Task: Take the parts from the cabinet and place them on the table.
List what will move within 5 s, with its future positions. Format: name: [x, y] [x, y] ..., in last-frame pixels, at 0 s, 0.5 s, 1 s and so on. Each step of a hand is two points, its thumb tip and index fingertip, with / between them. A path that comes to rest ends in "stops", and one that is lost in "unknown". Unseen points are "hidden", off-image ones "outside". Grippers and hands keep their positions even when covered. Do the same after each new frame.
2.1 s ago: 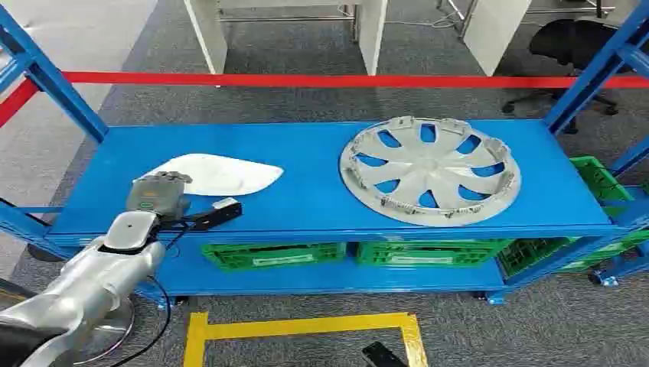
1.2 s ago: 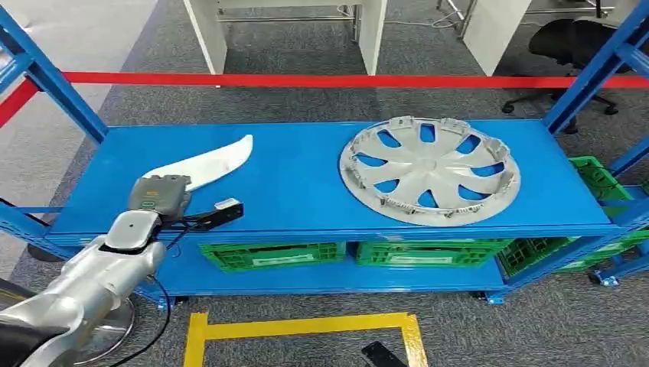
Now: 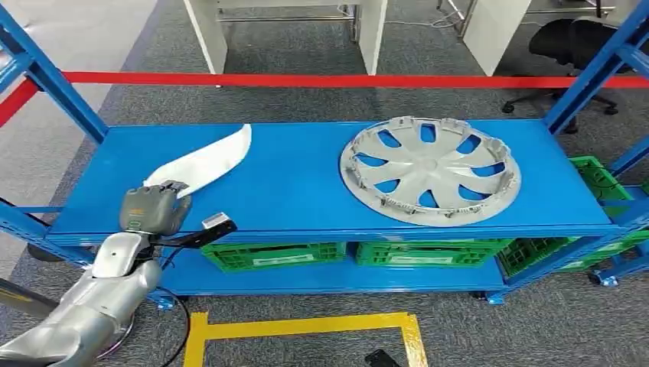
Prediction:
white side mirror cover: [201, 164] [202, 163] [165, 145] [107, 142] [98, 158] [101, 180] [104, 198] stops
left robot hand: [187, 197]/[186, 186] [188, 196]/[187, 185] [166, 197]/[152, 187] [134, 219]/[109, 207] [128, 237]/[102, 223] [128, 258]/[102, 243] [127, 275]/[102, 259] [122, 275]/[98, 259] stops

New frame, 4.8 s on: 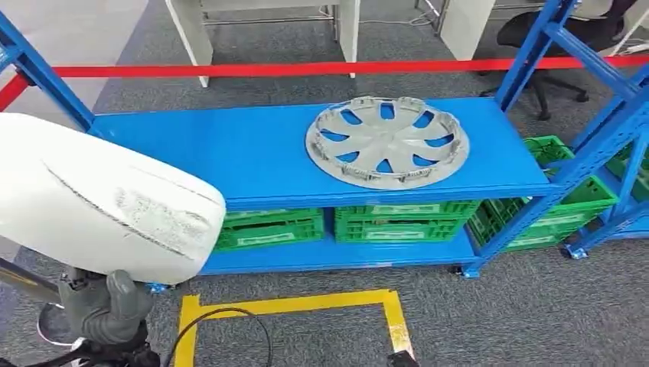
white side mirror cover: [101, 196] [100, 196] [107, 197] [103, 202] [105, 200] [104, 198] [103, 198] [106, 198] [109, 197] [112, 196] [114, 197]
human hand on the left: outside outside outside outside outside outside outside [618, 189]/[600, 193] [546, 162]/[531, 167] [474, 135]/[461, 141] [412, 124]/[402, 130]

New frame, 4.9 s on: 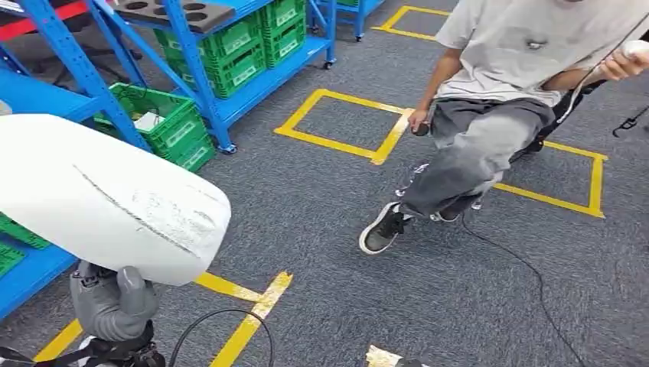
human hand on the left: [425, 125]/[415, 131] [358, 119]/[350, 126] [294, 115]/[288, 122] [229, 123]/[223, 131] outside outside outside outside outside outside outside
human hand on the right: [646, 46]/[628, 54] [539, 24]/[522, 33] [445, 10]/[429, 20] [350, 6]/[336, 18] [260, 10]/[247, 22] [173, 15]/[159, 26] [102, 18]/[89, 29] outside outside outside outside

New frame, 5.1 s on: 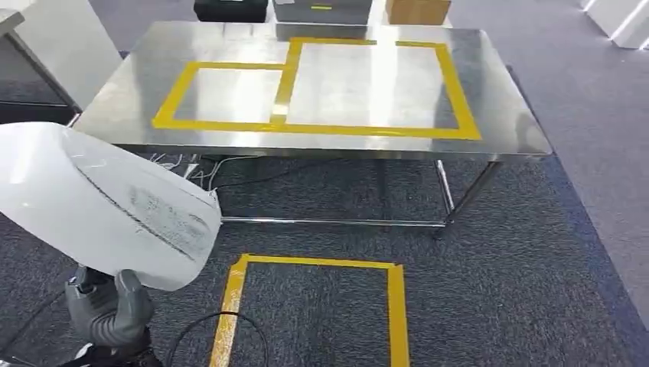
white side mirror cover: [107, 204] [104, 205] [104, 202] [101, 204] [101, 202] [97, 203] [91, 202] [80, 206] [124, 207] [152, 207] [152, 180]
left robot hand: [126, 273]/[104, 261] [123, 273]/[101, 261] [123, 270]/[102, 258] [121, 272]/[99, 260] [119, 270]/[97, 258] [115, 272]/[93, 260] [112, 272]/[89, 260] [102, 277]/[79, 264] [126, 276]/[104, 263] [137, 271]/[121, 258] [134, 224]/[130, 211]

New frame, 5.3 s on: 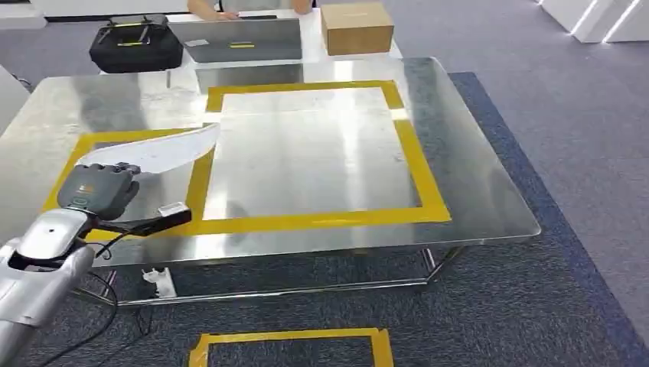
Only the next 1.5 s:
white side mirror cover: [149, 154] [145, 153] [143, 173] [137, 182]
left robot hand: [133, 181]/[137, 168] [124, 176]/[128, 163] [143, 183]/[133, 147] [160, 199]/[122, 141]

